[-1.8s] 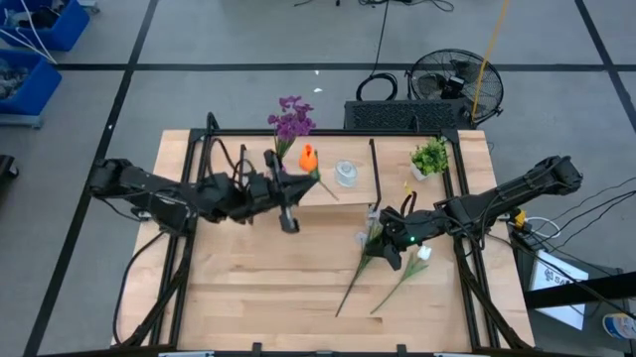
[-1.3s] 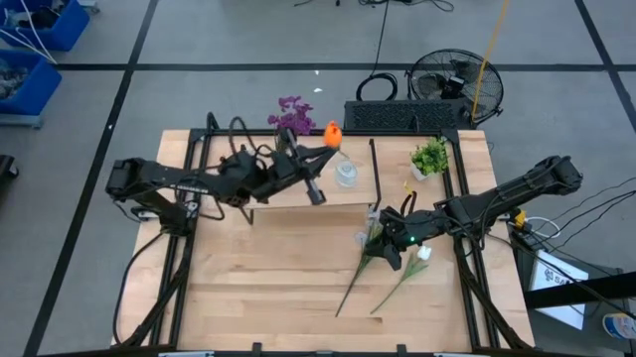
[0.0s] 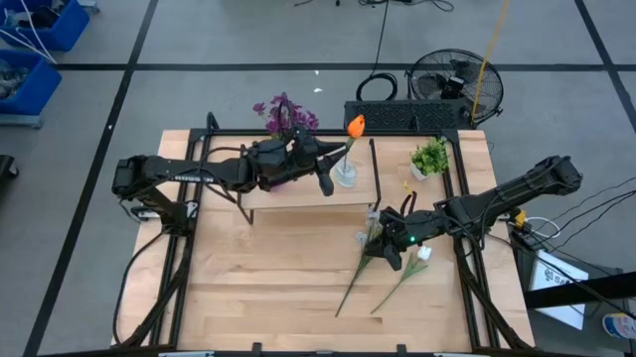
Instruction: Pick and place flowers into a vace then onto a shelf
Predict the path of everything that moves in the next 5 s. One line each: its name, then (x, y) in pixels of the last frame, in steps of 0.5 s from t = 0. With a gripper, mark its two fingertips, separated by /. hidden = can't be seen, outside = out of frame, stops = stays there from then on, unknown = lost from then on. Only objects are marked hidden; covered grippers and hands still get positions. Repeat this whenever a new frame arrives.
orange tulip: (352, 139) (371, 176) (379, 167) stops
white tulip: (405, 276) (405, 276) (405, 276) (405, 276) (405, 276) (405, 276) (405, 276) (405, 276) (408, 276) (401, 273) (379, 258)
robot's left gripper: (345, 144)/(349, 150) (346, 141)/(349, 147) (335, 139)/(337, 147) (321, 169)/(318, 179) (330, 159)/(329, 175) (330, 155)/(329, 177) (330, 155)/(329, 177) (330, 151)/(330, 173) stops
robot's right gripper: (365, 253)/(366, 248) (365, 253)/(366, 247) (370, 256)/(370, 250) (394, 277)/(392, 271) (415, 286)/(419, 278) (421, 256)/(432, 252) (412, 265)/(423, 265) (411, 265)/(423, 265) (411, 261)/(416, 261) (399, 259)/(399, 259) (375, 264)/(375, 264)

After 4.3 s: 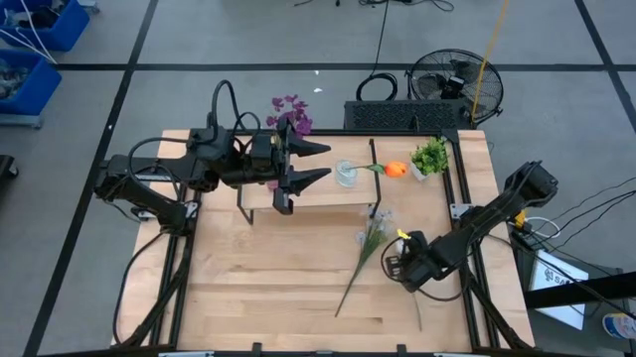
orange tulip: (379, 169) (379, 169) (379, 169) (379, 169) (369, 161) (359, 151) (352, 141) stops
white tulip: (409, 279) (388, 264) (379, 231) (378, 173) (353, 157) (348, 166) (377, 197) (405, 177) (420, 138) (419, 113) (414, 110)
clear glass vase: (346, 174) (346, 174) (346, 174) (346, 174) (339, 166) (332, 157) (328, 152) stops
robot's left gripper: (330, 148)/(330, 169) (330, 148)/(330, 169) (325, 140)/(325, 162) (324, 138)/(324, 160) (324, 138)/(324, 160) (324, 139)/(324, 161) (325, 174)/(318, 197) (329, 156)/(326, 178) (321, 123)/(326, 138) (343, 120)/(343, 121) (339, 116)/(339, 116)
robot's right gripper: (407, 262)/(407, 262) (387, 269)/(387, 269) (379, 228)/(379, 228) (370, 173)/(370, 173) (345, 157)/(345, 157) (349, 170)/(349, 170) (379, 205)/(379, 205) (408, 177)/(408, 177) (425, 133)/(425, 133) (423, 103)/(423, 103) (410, 108)/(410, 108)

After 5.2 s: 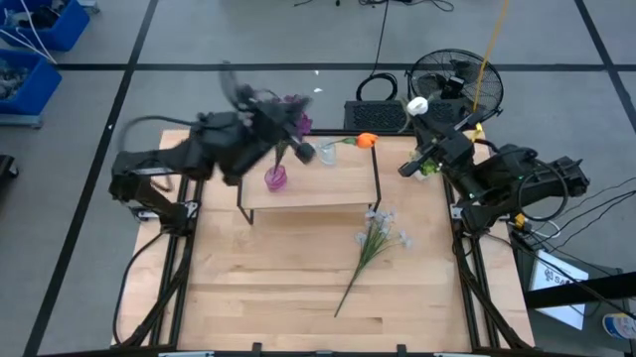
orange tulip: (355, 141) (355, 141) (355, 141) (355, 141) (355, 141) (355, 141) (355, 141) (358, 146) (367, 150) (378, 151) (383, 151)
white tulip: (412, 111) (415, 110) (409, 115) (408, 119) (405, 122) (405, 122) (405, 123) (395, 141) (380, 164) (367, 184) (352, 180)
clear glass vase: (327, 152) (327, 152) (327, 152) (327, 152) (327, 152) (327, 152) (327, 152) (329, 155) (334, 161) (339, 169) (341, 173)
purple flower bunch: (288, 128) (288, 128) (288, 128) (288, 128) (288, 128) (288, 128) (289, 128) (290, 129) (292, 132) (295, 135) (296, 139)
robot's left gripper: (309, 96)/(310, 96) (217, 61)/(217, 61) (230, 100)/(230, 100) (250, 104)/(250, 104) (288, 108)/(288, 108) (314, 119)/(314, 119) (320, 130)/(320, 130) (324, 140)/(324, 140) (326, 150)/(326, 150) (330, 161)/(330, 161) (333, 165)/(333, 165)
robot's right gripper: (410, 110)/(410, 110) (414, 108)/(414, 108) (408, 114)/(408, 114) (406, 119)/(406, 119) (404, 122)/(404, 122) (404, 121)/(404, 121) (404, 121)/(404, 121) (391, 138)/(392, 138) (385, 159)/(385, 159) (369, 193)/(369, 193) (346, 176)/(346, 176)

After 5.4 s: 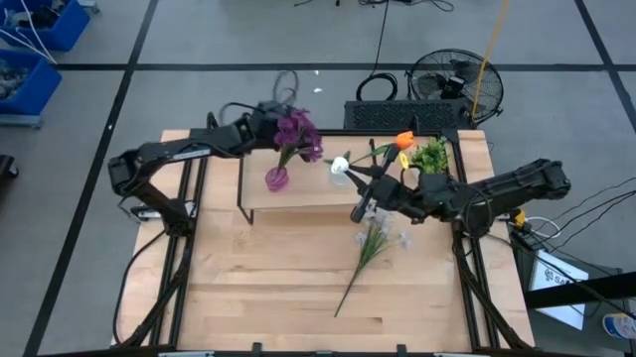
white tulip: (339, 164) (333, 163) (328, 162) (322, 162) (318, 155) stops
purple flower bunch: (295, 141) (279, 153) (262, 165) (245, 177) stops
robot's left gripper: (322, 138)/(322, 138) (292, 113)/(292, 113) (272, 101)/(273, 102) (251, 94)/(254, 99) (243, 114)/(242, 121) (242, 141)/(238, 149) (230, 141)/(223, 155) (232, 154)/(222, 169) stops
robot's right gripper: (339, 163)/(339, 163) (337, 155)/(337, 155) (337, 151)/(340, 147) (342, 156)/(348, 146) (355, 220)/(357, 209) (370, 239)/(375, 233) (386, 238)/(393, 235) (375, 244)/(382, 242) (381, 243)/(381, 243) (380, 242)/(381, 241) (369, 244)/(376, 241)

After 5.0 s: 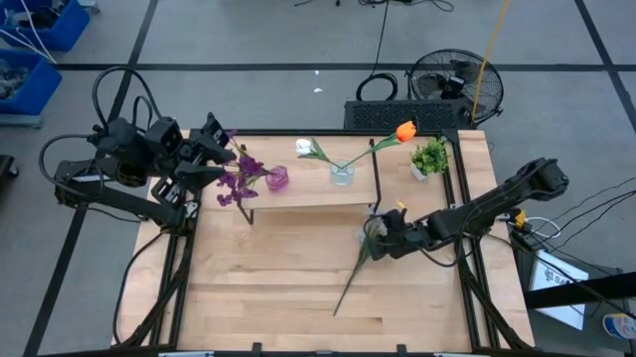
pale blue flower bunch: (367, 251) (368, 250) (368, 252) (364, 261) (373, 256) (370, 242) (361, 203) (330, 208) (327, 210) (323, 219) (322, 222)
robot's left gripper: (235, 156)/(225, 171) (236, 157)/(227, 172) (238, 158)/(228, 173) (269, 176)/(262, 190) (278, 214)/(267, 227) (300, 253)/(292, 267) (302, 234)/(299, 249) (313, 234)/(312, 248) (315, 234)/(315, 236) (303, 231)/(303, 232) (297, 232)/(297, 233)
robot's right gripper: (369, 244)/(376, 241) (373, 236)/(382, 235) (377, 237)/(381, 237) (360, 249)/(360, 249) (369, 253)/(369, 253) (370, 252)/(370, 252) (353, 215)/(353, 215) (322, 218)/(322, 218) (321, 216)/(321, 215) (325, 231)/(324, 220) (328, 232)/(327, 223)

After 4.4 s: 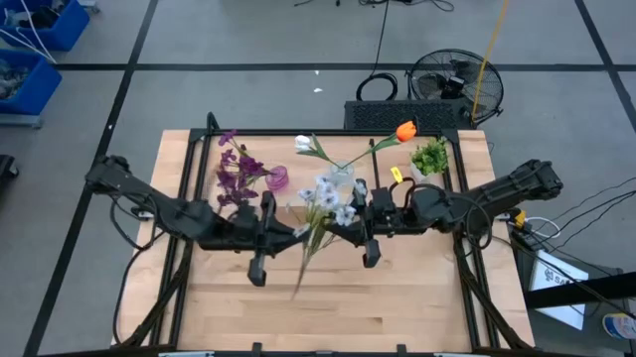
pale blue flower bunch: (323, 218) (322, 221) (326, 219) (333, 209) (332, 200) (326, 195) (320, 191) (310, 184) (294, 157) (259, 97) (223, 43)
robot's left gripper: (309, 237)/(309, 237) (294, 230)/(294, 230) (301, 233)/(300, 240) (303, 228)/(301, 244) (315, 218)/(314, 233) (320, 211)/(320, 217) (315, 212)/(315, 213) (296, 184)/(296, 185) (285, 173)/(285, 174) (276, 120)/(276, 121) (226, 66)/(227, 67)
robot's right gripper: (323, 225)/(322, 216) (329, 239)/(327, 227) (329, 224)/(329, 223) (339, 212)/(339, 212) (334, 201)/(334, 201) (329, 204)/(329, 203) (328, 233)/(325, 224) (335, 256)/(330, 242) (335, 235)/(333, 217) stops

